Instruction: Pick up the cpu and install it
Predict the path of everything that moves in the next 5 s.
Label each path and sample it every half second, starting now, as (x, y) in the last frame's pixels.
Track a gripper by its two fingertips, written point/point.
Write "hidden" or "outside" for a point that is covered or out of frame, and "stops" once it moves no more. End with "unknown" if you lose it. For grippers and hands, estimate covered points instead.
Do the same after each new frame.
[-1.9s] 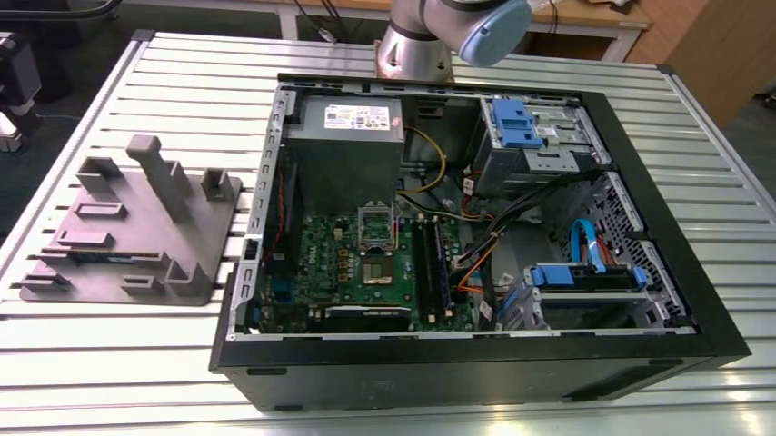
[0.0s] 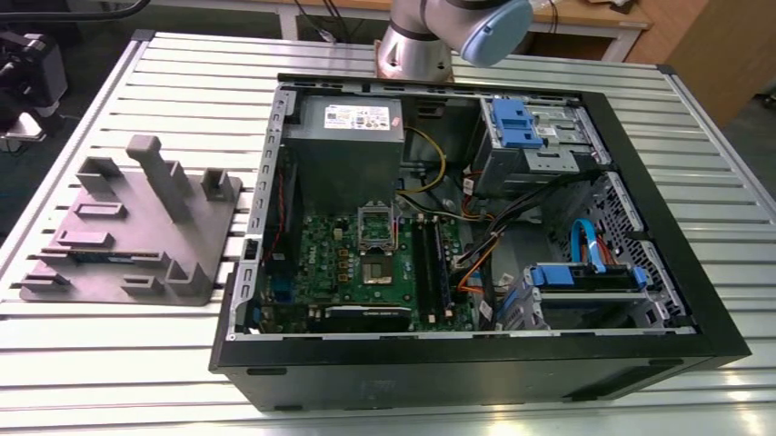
square silver CPU chip: (23, 127) (31, 127) (38, 127) (46, 127) (52, 127) (58, 127) (64, 127) (70, 127) (77, 127) (84, 127) (90, 127)
gripper: (55, 142)/(17, 140) (62, 142)/(24, 140) (69, 142)/(31, 140) (76, 143)/(38, 140) (82, 143)/(44, 140) (88, 143)/(50, 140) (94, 143)/(56, 140) (99, 143)/(61, 140) (105, 143)/(67, 140) (112, 143)/(74, 140) (118, 143)/(80, 141)

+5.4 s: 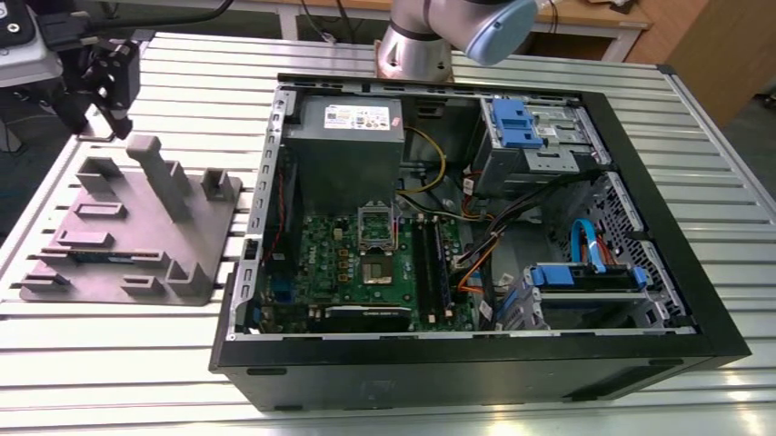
square silver CPU chip: (96, 127) (103, 128) (109, 128) (116, 128) (123, 128) (130, 129) (136, 130) (142, 130) (146, 130) stops
gripper: (123, 143)/(86, 141) (130, 143)/(93, 141) (137, 143)/(99, 141) (144, 143)/(106, 141) (150, 143)/(113, 141) (157, 143)/(119, 141) (163, 143)/(125, 141) (169, 144)/(131, 141) (173, 144)/(136, 141) stops

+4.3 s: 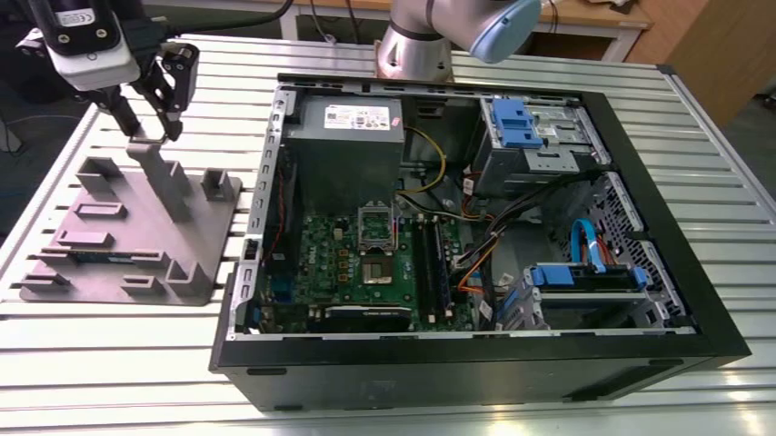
square silver CPU chip: (148, 131) (150, 131) (152, 131) (155, 131) (158, 131) (161, 131) (164, 131) (168, 131) (171, 131) stops
gripper: (174, 144)/(137, 141) (175, 144)/(138, 141) (176, 144)/(138, 141) (180, 144)/(143, 141) (186, 144)/(148, 141) (190, 144)/(153, 141) (194, 144)/(157, 141) (195, 144)/(158, 141) (196, 144)/(159, 141) stops

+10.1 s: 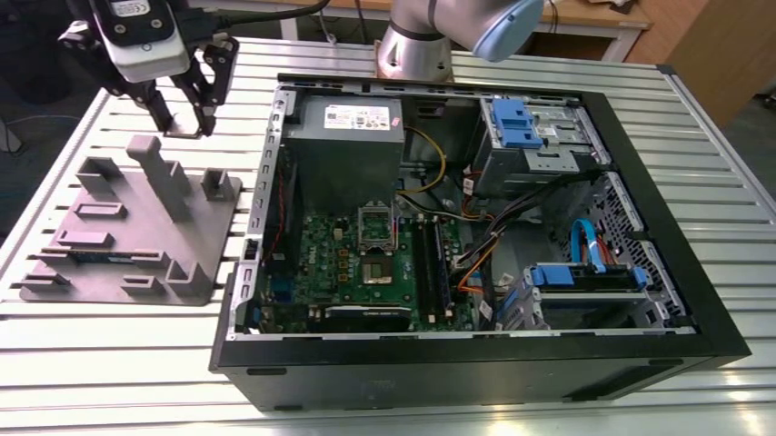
square silver CPU chip: (183, 125) (191, 125) (199, 125) (206, 126) (205, 124) (205, 124) (205, 124) (210, 124) (213, 124) stops
gripper: (208, 138)/(171, 135) (216, 138)/(179, 135) (225, 138)/(188, 136) (230, 138)/(192, 136) (229, 137)/(192, 134) (229, 136)/(191, 133) (230, 135)/(192, 133) (234, 136)/(197, 133) (238, 136)/(200, 133) stops

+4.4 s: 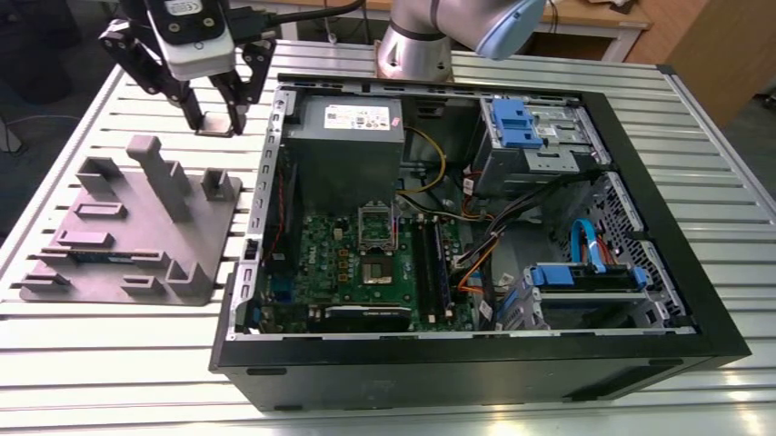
square silver CPU chip: (215, 124) (217, 124) (218, 124) (220, 124) (222, 124) (224, 124) (228, 124) (230, 124) stops
gripper: (239, 136)/(202, 133) (240, 136)/(203, 133) (242, 136)/(204, 133) (244, 136)/(207, 133) (246, 136)/(209, 133) (247, 136)/(210, 133) (252, 136)/(215, 133) (254, 136)/(217, 133) stops

